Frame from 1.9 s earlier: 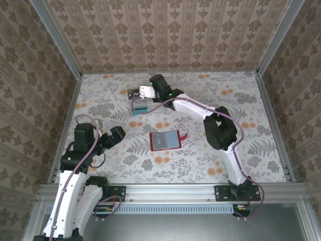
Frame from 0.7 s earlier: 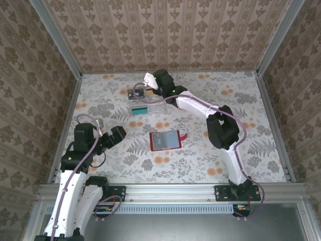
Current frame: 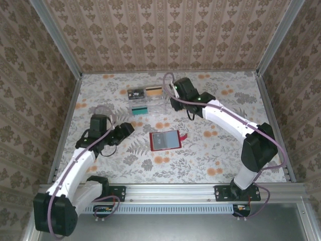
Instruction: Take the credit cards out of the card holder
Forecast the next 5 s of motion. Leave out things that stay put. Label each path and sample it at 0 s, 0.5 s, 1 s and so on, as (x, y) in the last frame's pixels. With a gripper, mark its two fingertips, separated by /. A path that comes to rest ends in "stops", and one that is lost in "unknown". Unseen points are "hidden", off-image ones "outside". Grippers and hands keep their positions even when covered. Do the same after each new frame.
robot's left gripper: (126, 135)/(133, 129) (145, 141)/(151, 138) (151, 139)/(155, 136) (151, 140)/(155, 138) (152, 141)/(157, 139) (155, 140)/(163, 136) (165, 135)/(171, 133) (161, 134)/(167, 132) (151, 140)/(151, 140) stops
robot's right gripper: (174, 101)/(178, 99) (178, 137)/(182, 136) (176, 142)/(179, 141) (174, 143)/(178, 142) (174, 143)/(178, 142) (174, 143)/(178, 142) (176, 143)/(181, 143) (177, 140)/(182, 140) (165, 137)/(168, 137) (161, 140)/(164, 141) (162, 141)/(162, 141)

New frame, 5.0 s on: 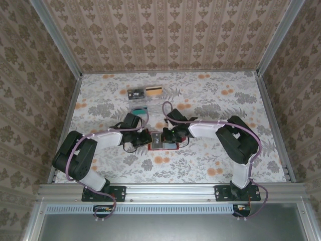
black VIP card: (156, 141) (158, 141) (159, 140) (163, 139) (171, 134) (165, 112) (146, 95) hidden hidden hidden hidden
robot's left gripper: (151, 141)/(151, 141) (151, 142)/(151, 142) (150, 142)/(151, 142) (150, 142)/(150, 142) (147, 142)/(148, 141) (121, 127)/(134, 119) (112, 138)/(125, 129) (107, 147)/(121, 137) (104, 150)/(119, 139) stops
robot's right gripper: (162, 141)/(162, 141) (164, 141)/(164, 141) (162, 141)/(163, 141) (169, 139)/(170, 140) (176, 136)/(177, 136) (170, 111)/(171, 111) (151, 94)/(151, 94) (142, 89)/(142, 88) (138, 91)/(138, 91) (139, 94)/(138, 94) (139, 93)/(139, 89)

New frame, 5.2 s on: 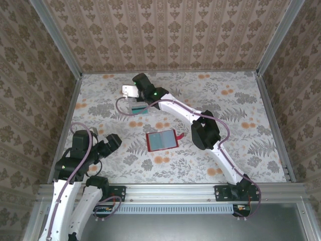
robot's left gripper: (104, 151)/(118, 140) (104, 151)/(118, 140) (104, 151)/(118, 140) (104, 151)/(118, 140) (108, 145)/(122, 135) (124, 136)/(134, 129) (144, 140)/(150, 136) (148, 141)/(153, 138) (150, 143)/(154, 140) (154, 140)/(160, 137) (154, 140)/(164, 136)
robot's right gripper: (138, 91)/(138, 84) (137, 95)/(138, 84) (138, 94)/(140, 82) (139, 89)/(142, 79) (143, 94)/(150, 82) (159, 106)/(169, 99) (173, 137)/(179, 136) (174, 142)/(178, 141) stops

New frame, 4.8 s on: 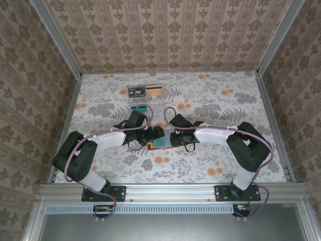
robot's left gripper: (154, 141)/(163, 136) (153, 142)/(165, 136) (154, 140)/(167, 135) (149, 139)/(155, 136) (151, 142)/(151, 142) stops
robot's right gripper: (173, 142)/(178, 141) (175, 138)/(183, 138) (175, 135)/(183, 134) (169, 135)/(173, 135) (162, 138)/(165, 138) (161, 140)/(163, 140) (165, 139)/(165, 139) (162, 138)/(164, 139) stops

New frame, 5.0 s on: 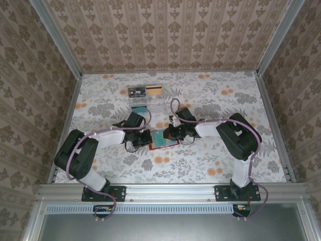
teal credit card: (159, 139) (171, 134) (173, 124) (171, 116) (169, 113) (168, 112) (168, 115) (157, 115) hidden hidden hidden
robot's left gripper: (151, 143)/(151, 142) (151, 142)/(151, 142) (147, 133)/(160, 127) (153, 117)/(159, 111) (161, 116)/(163, 114) (164, 113)/(165, 112) (165, 113)/(165, 113) (157, 114)/(157, 114) (143, 116)/(143, 116) (135, 114)/(135, 114) (138, 108)/(138, 108)
robot's right gripper: (163, 137)/(163, 137) (174, 133)/(174, 133) (176, 124)/(176, 124) (176, 116)/(176, 116) (173, 112)/(173, 112) (172, 111)/(172, 112) (171, 112)/(175, 115) (177, 114)/(186, 117) (185, 115)/(196, 115) stops

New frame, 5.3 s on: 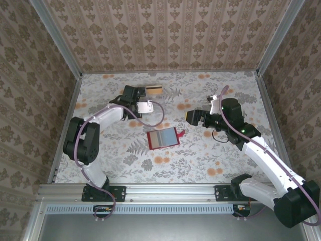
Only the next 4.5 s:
robot's left gripper: (139, 109)/(139, 109) (139, 108)/(139, 111) (138, 106)/(139, 109) (137, 103)/(138, 107) (130, 86)/(138, 98) (96, 92)/(117, 93) (115, 120)/(127, 116) (141, 136)/(149, 132) (149, 139)/(155, 136) (151, 140)/(157, 137)
robot's right gripper: (186, 115)/(198, 116) (186, 114)/(198, 116) (186, 115)/(198, 116) (186, 115)/(198, 116) (185, 116)/(198, 118) (171, 121)/(186, 120) (169, 130)/(176, 129) (173, 136)/(176, 136) stops

